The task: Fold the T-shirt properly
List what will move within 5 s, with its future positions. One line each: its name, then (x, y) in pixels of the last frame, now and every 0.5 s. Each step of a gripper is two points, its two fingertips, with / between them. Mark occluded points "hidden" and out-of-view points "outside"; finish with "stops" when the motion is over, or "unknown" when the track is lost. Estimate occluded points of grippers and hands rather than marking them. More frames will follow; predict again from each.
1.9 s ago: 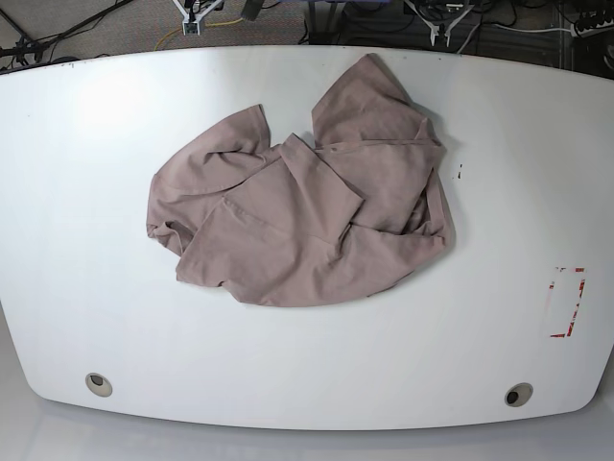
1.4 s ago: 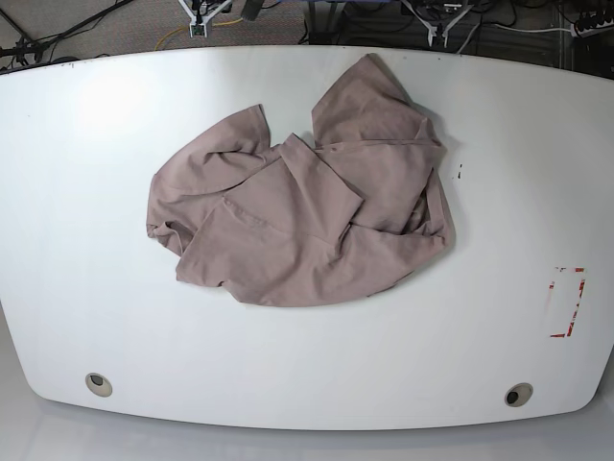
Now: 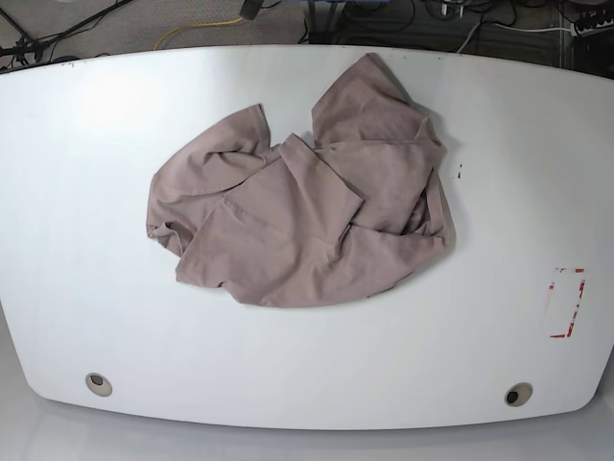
robot's left gripper: (457, 3)/outside outside (512, 9)/outside (509, 34)/(470, 24) (484, 53)/(445, 44) (458, 74)/(403, 59) (440, 84)/(387, 68) (442, 85)/(388, 70) (441, 85)/(388, 70) (430, 95)/(378, 79) (408, 97)/(359, 79)
robot's right gripper: outside outside outside (170, 17)/(164, 17) (160, 96)/(154, 96) (171, 173)/(142, 176) (150, 207)/(120, 209) (163, 211)/(137, 210) (179, 225)/(157, 222) (172, 213)/(171, 213) (170, 203)/(169, 203)

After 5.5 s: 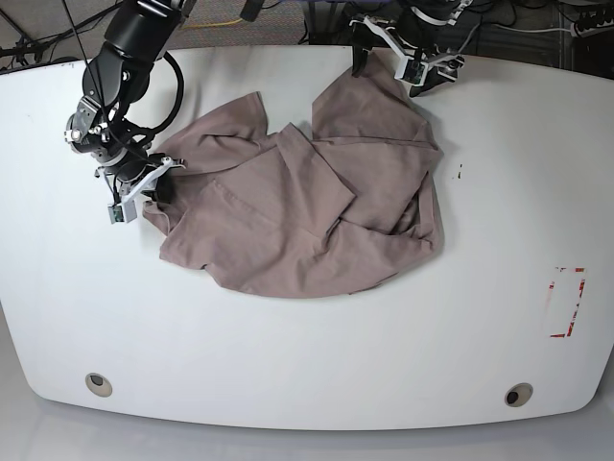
dusty pink T-shirt: (302, 192) (301, 196) (299, 205) (308, 244) (327, 301) (345, 357) (318, 374) (291, 318) (300, 258) (311, 225) (314, 197)
robot's left gripper: (410, 91)/(361, 74) (376, 108)/(362, 102) (429, 134)/(427, 134) (493, 190)/(492, 190) (535, 274)/(533, 273) (578, 378)/(576, 378) outside (530, 339)/(529, 339) (502, 214)/(501, 213) (504, 148)/(503, 147) (511, 106)/(510, 105)
robot's right gripper: (166, 201)/(165, 201) (167, 199)/(165, 199) (153, 214)/(151, 215) (124, 266)/(123, 266) (107, 342)/(106, 342) (93, 440)/(91, 441) outside (77, 348)/(76, 349) (109, 232)/(107, 232) (111, 169)/(109, 169) (121, 131)/(115, 130)

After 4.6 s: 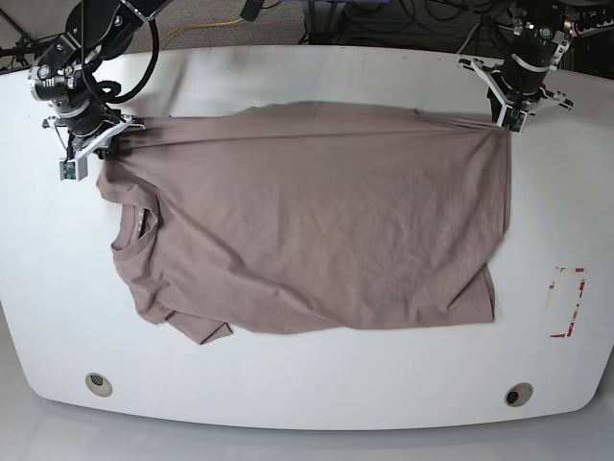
dusty pink T-shirt: (313, 219) (316, 195) (321, 189) (322, 190) (322, 190) (322, 190) (322, 190) (322, 190) (322, 190) (323, 190) (325, 196)
robot's left gripper: (504, 135)/(502, 134) (518, 104)/(515, 103) (531, 119)/(490, 104) (530, 147)/(488, 135) (491, 108)/(460, 77) (507, 162)/(482, 142) (592, 254)/(544, 253) (563, 258)/(516, 268) (535, 258)/(490, 266) (505, 272)/(478, 277) (496, 272)/(494, 272)
robot's right gripper: (110, 160)/(109, 160) (125, 130)/(109, 128) (128, 163)/(88, 157) (124, 240)/(89, 233) (141, 265)/(111, 258) (155, 275)/(127, 265) (166, 271)/(157, 268) (164, 267)/(163, 267) (163, 267)/(162, 267) (164, 267)/(163, 267) (159, 273)/(159, 273)

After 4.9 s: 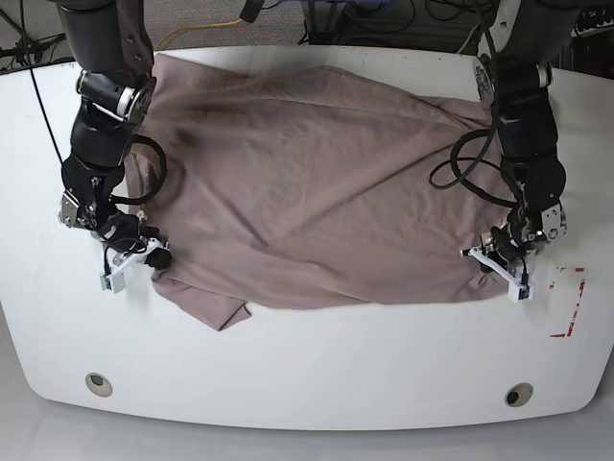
dusty pink T-shirt: (323, 188) (331, 227) (326, 325) (318, 389) (309, 314) (320, 251) (324, 231) (326, 223) (326, 223) (326, 225) (327, 219)
robot's left gripper: (492, 273)/(490, 273) (523, 325)/(522, 325) (569, 432)/(568, 432) (589, 456)/(587, 457) (532, 327)/(531, 326) (522, 215)/(521, 215) (522, 179)/(515, 176) (549, 187)/(512, 172) (535, 188)/(498, 176) (540, 175)/(505, 165) (539, 163)/(506, 149)
robot's right gripper: (164, 268)/(163, 268) (138, 321)/(137, 321) (80, 425)/(79, 425) outside (104, 316)/(103, 316) (134, 215)/(133, 215) (144, 172)/(132, 176) (126, 169)/(85, 180) (150, 157)/(112, 166) (156, 147)/(123, 152) (137, 136)/(125, 138)

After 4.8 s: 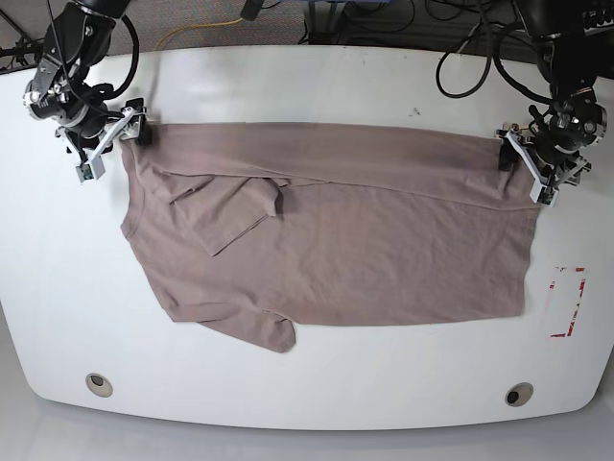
dusty pink T-shirt: (325, 227) (329, 208) (333, 190) (335, 179) (335, 179) (335, 179) (335, 179) (337, 180) stops
robot's left gripper: (540, 174)/(507, 162) (534, 141)/(501, 122) (539, 122)/(506, 99) (533, 142)/(500, 120) (550, 149)/(516, 130) (549, 147)/(515, 128) (548, 147)/(514, 128) (548, 147)/(514, 127) (548, 147)/(513, 128) (548, 147)/(513, 127) (547, 138)/(513, 120)
robot's right gripper: (145, 145)/(112, 150) (133, 124)/(129, 125) (121, 102)/(96, 108) (163, 146)/(122, 159) (208, 190)/(172, 206) (229, 194)/(203, 206) (225, 194)/(204, 203) (219, 201)/(217, 202) (213, 204)/(212, 204) (212, 218)/(210, 219) (221, 209)/(211, 214)

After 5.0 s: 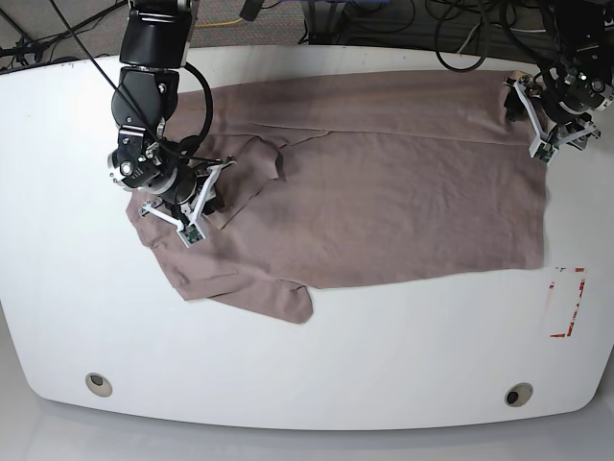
robot's left gripper: (547, 138)/(513, 120) (547, 138)/(513, 120) (547, 139)/(513, 120) (542, 139)/(509, 120) (543, 140)/(509, 121) (543, 144)/(509, 125) (538, 143)/(505, 123) (538, 143)/(504, 123) (537, 143)/(504, 123) (561, 175)/(526, 157) (569, 212)/(533, 196)
robot's right gripper: (219, 209)/(212, 213) (216, 211)/(216, 212) (210, 221)/(209, 221) (222, 222)/(200, 232) (228, 210)/(206, 219) (233, 206)/(213, 215) (223, 212)/(222, 213) (216, 234)/(215, 234) (218, 254)/(217, 254) (203, 262)/(168, 274) (182, 289)/(154, 292)

